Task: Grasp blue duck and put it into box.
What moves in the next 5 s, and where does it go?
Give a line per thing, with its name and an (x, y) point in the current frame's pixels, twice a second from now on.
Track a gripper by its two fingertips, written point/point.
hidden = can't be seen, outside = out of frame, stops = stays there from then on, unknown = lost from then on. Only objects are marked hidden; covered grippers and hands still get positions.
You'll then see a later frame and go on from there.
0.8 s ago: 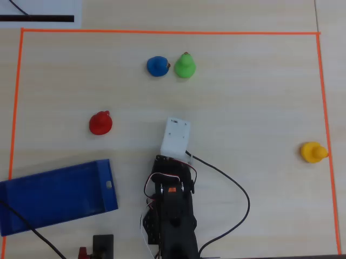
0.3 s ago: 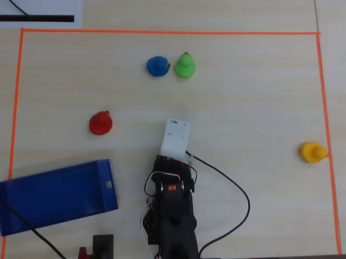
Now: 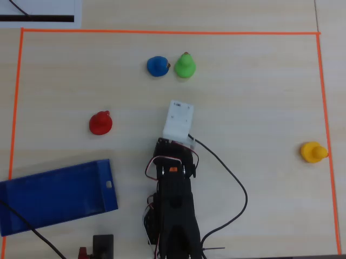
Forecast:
blue duck: (158, 66) (158, 66) (158, 66) hidden hidden hidden hidden hidden hidden (82, 196) (83, 200)
black robot gripper: (171, 151)/(175, 152) (175, 99)/(189, 103) (169, 71)/(188, 75) (156, 66)/(176, 70) (151, 65)/(170, 69) (154, 65)/(168, 68) (140, 76)/(150, 78) (103, 103)/(113, 106) (86, 141)/(102, 142) (95, 152)/(110, 152) (152, 130)/(157, 130)

